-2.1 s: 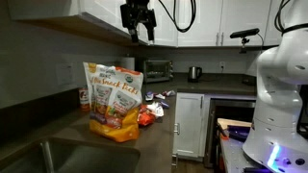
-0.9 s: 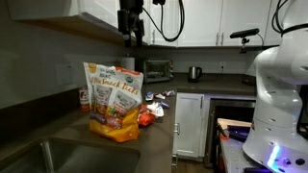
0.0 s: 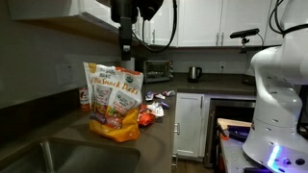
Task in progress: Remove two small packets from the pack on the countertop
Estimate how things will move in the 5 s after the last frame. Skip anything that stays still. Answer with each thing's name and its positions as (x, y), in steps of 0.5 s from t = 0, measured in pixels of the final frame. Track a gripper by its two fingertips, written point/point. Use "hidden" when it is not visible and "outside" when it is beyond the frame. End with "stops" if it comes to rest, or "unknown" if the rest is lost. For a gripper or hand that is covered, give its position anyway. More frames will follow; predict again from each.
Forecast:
gripper: (125, 61)/(126, 61) (112, 69)/(118, 71) (110, 73)/(118, 74) (113, 72)/(123, 71) (111, 68)/(122, 66) (110, 73)/(124, 70) (112, 74)/(127, 71) (112, 75)/(127, 72) (111, 82)/(128, 80) (110, 79)/(126, 78) (106, 74)/(123, 74)

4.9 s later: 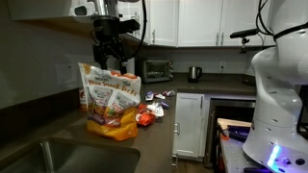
large white and orange snack bag: (112, 103) (110, 103) (110, 103) (110, 103) (107, 102) (104, 100) stops
gripper: (106, 74)/(123, 74) (105, 79)/(122, 79) (104, 83)/(121, 84) (104, 83)/(121, 84) (100, 81)/(118, 83) (102, 80)/(120, 83) (103, 83)/(121, 85) (103, 83)/(121, 85) (102, 77)/(120, 80) (104, 77)/(122, 79) (106, 79)/(127, 78)

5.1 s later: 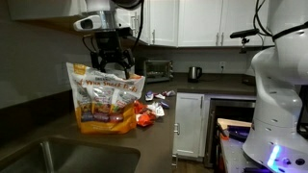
large white and orange snack bag: (105, 100) (105, 100) (104, 100) (103, 101) (102, 102) (99, 102) (96, 102) (96, 103) (96, 103) (96, 103) (104, 103)
gripper: (106, 79)/(127, 78) (106, 79)/(127, 78) (106, 82)/(128, 81) (109, 91)/(131, 89) (110, 95)/(131, 93) (104, 89)/(126, 88) (99, 88)/(121, 89) (101, 98)/(123, 98) (102, 100)/(123, 100) (103, 97)/(121, 100) (109, 94)/(123, 98)

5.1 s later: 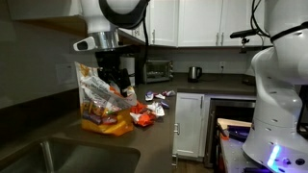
large white and orange snack bag: (105, 103) (112, 101) (118, 100) (122, 99) (122, 99) (121, 99) (121, 99) (122, 100) (120, 103) (119, 105) (121, 106)
crumpled orange and white packet: (143, 119) (146, 119) (151, 119) stops
crumpled white packet with orange end: (153, 110) (156, 109) (159, 109) stops
gripper: (110, 94)/(124, 98) (117, 91)/(127, 96) (125, 84)/(130, 89) (130, 80)/(134, 85) (125, 75)/(129, 79) (115, 82)/(122, 88) (116, 89)/(123, 95) (120, 97)/(128, 103) (117, 107)/(124, 115) (119, 115)/(125, 123) (124, 118)/(128, 124)

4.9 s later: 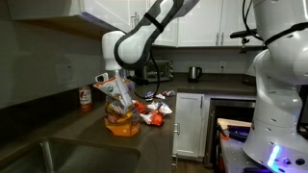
large white and orange snack bag: (120, 106) (125, 105) (127, 105) (127, 104) (125, 100) (129, 100) (132, 96) (132, 90) (131, 83) (130, 80) (127, 87)
gripper: (123, 118)/(127, 124) (129, 117)/(131, 119) (130, 113)/(131, 114) (129, 101)/(131, 103) (128, 92)/(129, 93) (135, 90)/(136, 91) (139, 87)/(139, 88) (140, 79)/(140, 80) (137, 68)/(137, 70) (134, 59)/(134, 61) (132, 64)/(133, 66)

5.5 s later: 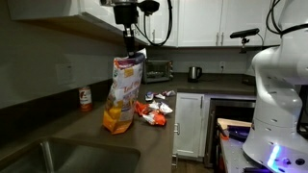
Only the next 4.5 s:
large white and orange snack bag: (124, 94) (117, 95) (114, 95) (116, 94) (136, 108) (141, 115) stops
small magenta snack packet: (125, 67) (123, 56) (122, 46) (124, 40) (132, 43) (140, 55) (146, 71) (148, 75) (149, 79) (151, 83)
small purple and white snack packet: (138, 59) (136, 47) (136, 38) (137, 32) (144, 35) (151, 48) (157, 64) (158, 70) (159, 76) (159, 80)
gripper: (132, 60)/(132, 61) (129, 48)/(129, 49) (129, 40)/(129, 41) (130, 33)/(130, 33) (139, 36)/(138, 36) (145, 49)/(145, 50) (152, 68)/(152, 69) (154, 79)/(153, 80) (154, 81)/(152, 82) (157, 82)/(155, 83)

